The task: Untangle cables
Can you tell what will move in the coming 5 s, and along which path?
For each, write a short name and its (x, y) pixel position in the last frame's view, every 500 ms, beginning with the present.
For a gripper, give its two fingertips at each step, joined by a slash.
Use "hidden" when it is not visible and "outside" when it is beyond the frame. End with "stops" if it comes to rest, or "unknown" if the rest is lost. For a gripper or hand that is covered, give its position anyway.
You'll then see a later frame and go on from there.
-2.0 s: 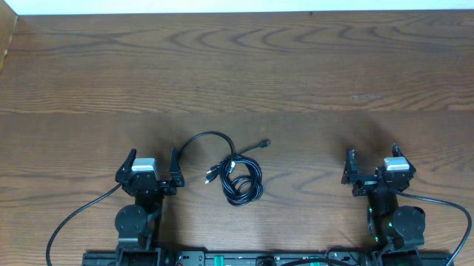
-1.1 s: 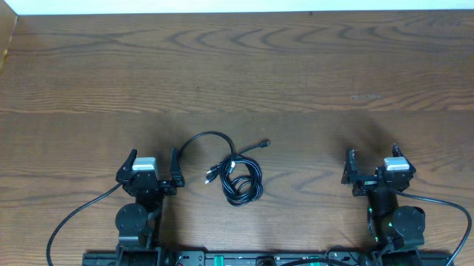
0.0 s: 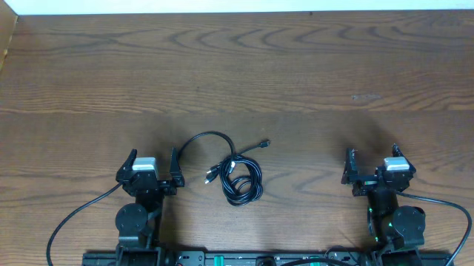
robot's left gripper: (141, 147)/(178, 149) (141, 147)/(178, 149) (141, 147)/(178, 149) (141, 147)/(178, 149) (142, 147)/(178, 149) (146, 151)/(181, 153) (151, 142)/(185, 144) (158, 139)/(190, 141) (161, 139)/(192, 141) (182, 139)/(211, 146) (190, 137)/(218, 148)

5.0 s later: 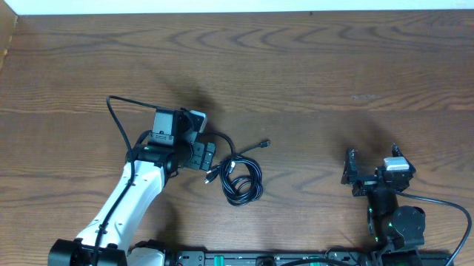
robot's left gripper: (190, 137)/(218, 148) (197, 140)/(223, 153) (197, 140)/(223, 153) (199, 151)/(225, 163) (200, 151)/(225, 163) (203, 152)/(228, 164) (209, 154)/(232, 167) stops

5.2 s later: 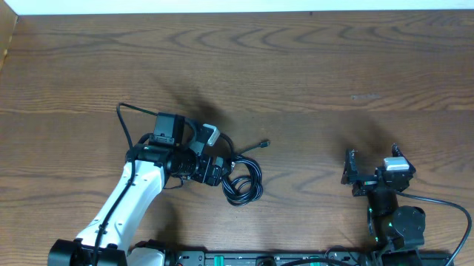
black cable bundle: (237, 173) (237, 173) (237, 173) (237, 173) (237, 173) (237, 173) (240, 171) (255, 168) (268, 171) (276, 177) (273, 169)
robot's left gripper: (211, 156)/(234, 168) (214, 158)/(237, 171) (214, 163)/(240, 176) (219, 177)/(248, 179) (223, 185)/(246, 180) (225, 187)/(241, 184) (235, 181)/(237, 181) (243, 172)/(245, 172) (264, 166)/(265, 167) (267, 162)/(268, 164) (265, 148)/(266, 150)
robot's right gripper: (348, 149)/(390, 146) (348, 149)/(390, 146) (348, 149)/(390, 146) (348, 149)/(390, 146) (348, 149)/(390, 146) (348, 149)/(390, 146) (348, 149)/(390, 146) (348, 149)/(390, 146) (348, 149)/(390, 146) (348, 149)/(390, 146) (336, 152)/(367, 149)

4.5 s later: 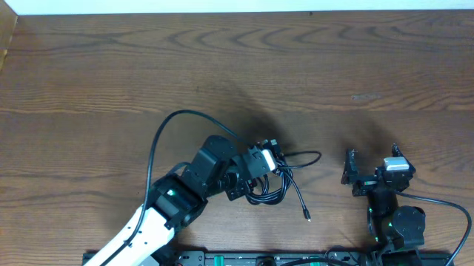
black cable bundle: (276, 177) (273, 169) (268, 172) (265, 175) (272, 158) (286, 150) (302, 150) (312, 161) (310, 161) (304, 157) (298, 153)
robot's left gripper: (267, 162)/(268, 164) (265, 148)/(266, 150) (263, 153)/(263, 155) (263, 163)/(263, 165) (271, 149)/(271, 150) (279, 135)/(279, 136) (294, 139)/(295, 141) (303, 152)/(304, 154) (299, 146)/(300, 148) (290, 145)/(291, 147) (281, 142)/(282, 143)
robot's right gripper: (348, 149)/(390, 146) (336, 152)/(367, 149) (323, 161)/(349, 154) (317, 174)/(346, 154) (316, 175)/(342, 152) (317, 177)/(338, 151) (311, 197)/(323, 167) (313, 192)/(317, 181) (315, 187)/(315, 187) (315, 188)/(316, 184) (310, 204)/(318, 177)

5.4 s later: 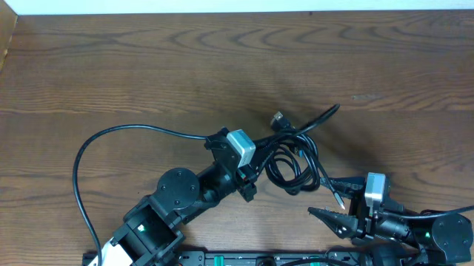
black cable bundle: (297, 155) (306, 167) (303, 164) (296, 161) (295, 160) (297, 160) (298, 160) (307, 158) (319, 177) (319, 181) (299, 166)
robot's left gripper: (282, 144)/(283, 146) (295, 161)/(296, 162) (290, 155)/(291, 156) (283, 151)/(284, 152) (261, 131)/(262, 132) (256, 133)/(258, 134) (279, 149)/(281, 150) (292, 161)/(293, 162) (312, 194)/(312, 195) (310, 193)/(310, 195) (294, 177)/(295, 178)
robot's right gripper: (310, 207)/(316, 182) (312, 199)/(315, 188) (313, 193)/(313, 193) (312, 203)/(312, 203) (310, 227)/(310, 219) (308, 202)/(325, 161) (310, 193)/(330, 156) (322, 167)/(350, 154) (328, 162)/(358, 154) (337, 164)/(369, 166) (350, 162)/(384, 169)

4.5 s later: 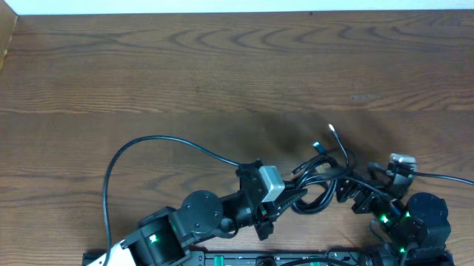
black cable bundle: (319, 181) (299, 166) (279, 150) (265, 150) (277, 179) (292, 201) (294, 190) (301, 179) (304, 173) (304, 170) (300, 172)
robot's left gripper: (310, 193)/(310, 195) (294, 177)/(295, 178) (265, 142)/(267, 143) (263, 144)/(264, 145) (282, 173)/(283, 175) (302, 208)/(302, 209) (309, 197)/(310, 206) (265, 143)/(297, 172) (263, 149)/(299, 176) (267, 154)/(298, 179) (283, 167)/(285, 168)
robot's right gripper: (337, 164)/(369, 166) (350, 162)/(384, 169) (321, 182)/(354, 164) (304, 213)/(322, 171) (305, 205)/(326, 165) (307, 204)/(321, 173) (313, 190)/(313, 190) (329, 167)/(329, 167) (331, 165)/(331, 165) (324, 169)/(324, 169) (321, 174)/(321, 174)

